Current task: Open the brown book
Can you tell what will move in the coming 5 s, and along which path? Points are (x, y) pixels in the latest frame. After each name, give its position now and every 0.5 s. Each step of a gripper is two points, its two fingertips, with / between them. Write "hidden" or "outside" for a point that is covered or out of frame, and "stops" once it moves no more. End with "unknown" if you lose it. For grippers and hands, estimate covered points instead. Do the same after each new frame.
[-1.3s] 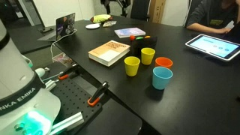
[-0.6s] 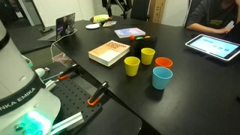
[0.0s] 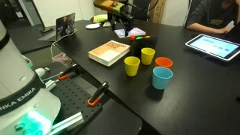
brown book: (109, 53) (109, 53) (109, 53) (109, 53) (109, 53) (109, 53) (109, 52) (109, 52) (107, 48) (104, 45) (102, 45)
gripper: (126, 36)/(114, 30) (125, 45)/(113, 37) (122, 55)/(111, 48) (121, 56)/(110, 50) (120, 56)/(109, 49) (119, 54)/(110, 46) (120, 51)/(110, 43) (117, 43)/(107, 36) (112, 36)/(102, 28) (106, 30)/(95, 23) (97, 27)/(86, 21)

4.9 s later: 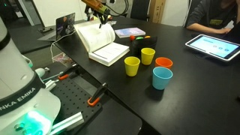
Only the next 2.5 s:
gripper: (100, 27)/(89, 21) (90, 28)/(79, 21) (86, 35)/(74, 31) (87, 37)/(76, 35) (102, 38)/(90, 36) (107, 39)/(94, 38)

